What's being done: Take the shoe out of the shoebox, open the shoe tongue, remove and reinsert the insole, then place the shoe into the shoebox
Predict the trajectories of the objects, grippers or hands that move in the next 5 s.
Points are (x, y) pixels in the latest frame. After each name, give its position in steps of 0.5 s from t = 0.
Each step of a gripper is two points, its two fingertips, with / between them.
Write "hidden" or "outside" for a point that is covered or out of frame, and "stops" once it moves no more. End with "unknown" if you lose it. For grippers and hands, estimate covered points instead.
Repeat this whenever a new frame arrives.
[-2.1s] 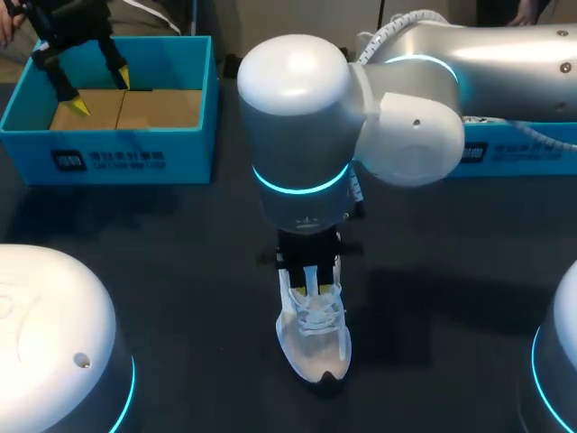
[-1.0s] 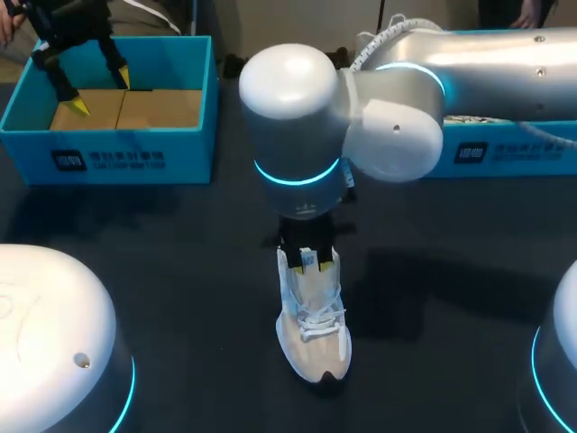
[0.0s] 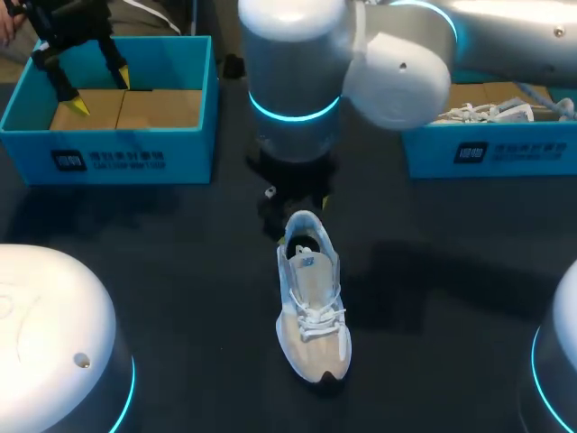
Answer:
white and beige sneaker: (313, 300) (313, 300) (313, 300) (313, 300) (313, 300) (313, 300) (313, 296) (324, 272) (348, 243) (391, 203) (476, 129)
robot's right gripper: (281, 242)/(315, 209) (290, 239)/(302, 198) (291, 236)/(291, 194) (299, 240)/(295, 200) (303, 246)/(299, 208) (305, 247)/(302, 214) (304, 234)/(304, 228) (326, 198)/(326, 192) (344, 157)/(344, 151) (387, 127)/(386, 121) (455, 64)/(453, 58)

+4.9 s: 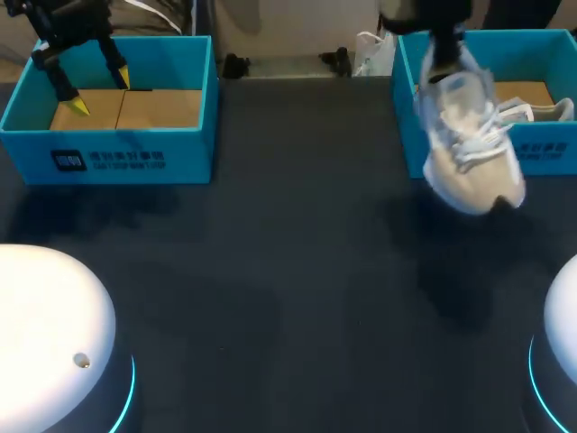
white and beige sneaker: (470, 133) (499, 113) (527, 53) (539, 24) (545, 12) (547, 8) (540, 9) (538, 10) (536, 12) (532, 17) (530, 21)
robot's left gripper: (123, 91)/(88, 115) (123, 91)/(88, 115) (123, 91)/(88, 115) (123, 91)/(88, 115) (106, 76)/(81, 101) (71, 79)/(67, 101) (48, 87)/(69, 102) (29, 95)/(69, 99) (21, 104)/(71, 99) (25, 106)/(77, 99) (14, 108)/(64, 106)
robot's right gripper: (447, 67)/(445, 61) (481, 44)/(479, 38) outside outside outside outside outside outside outside outside outside

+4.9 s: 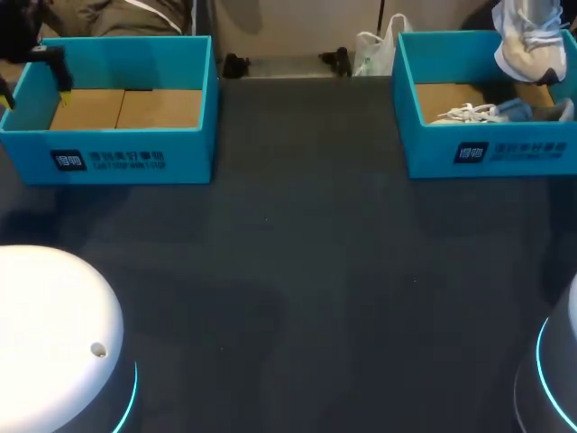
white and beige sneaker: (530, 21) (529, 21) (523, 18) (515, 15) (506, 12) (502, 19) (498, 29) (495, 38) (493, 50) (492, 61) (490, 65)
robot's right gripper: outside outside outside outside outside (564, 3)/(571, 1) (566, 27)/(573, 25) (565, 29)/(572, 27) (559, 49)/(566, 47) (558, 63)/(565, 62) (554, 64)/(560, 63)

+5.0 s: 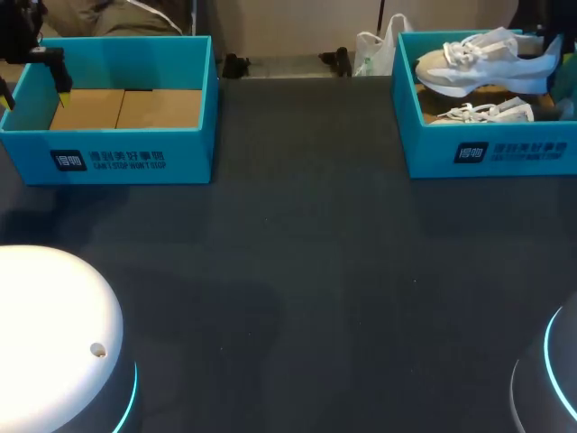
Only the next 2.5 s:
white and beige sneaker: (490, 65) (487, 73) (484, 81) (482, 85) stops
robot's right gripper: (554, 64)/(560, 63) (546, 74)/(552, 73) (541, 80)/(547, 78) (541, 90)/(547, 89) (531, 85)/(561, 80) (530, 59)/(572, 58)

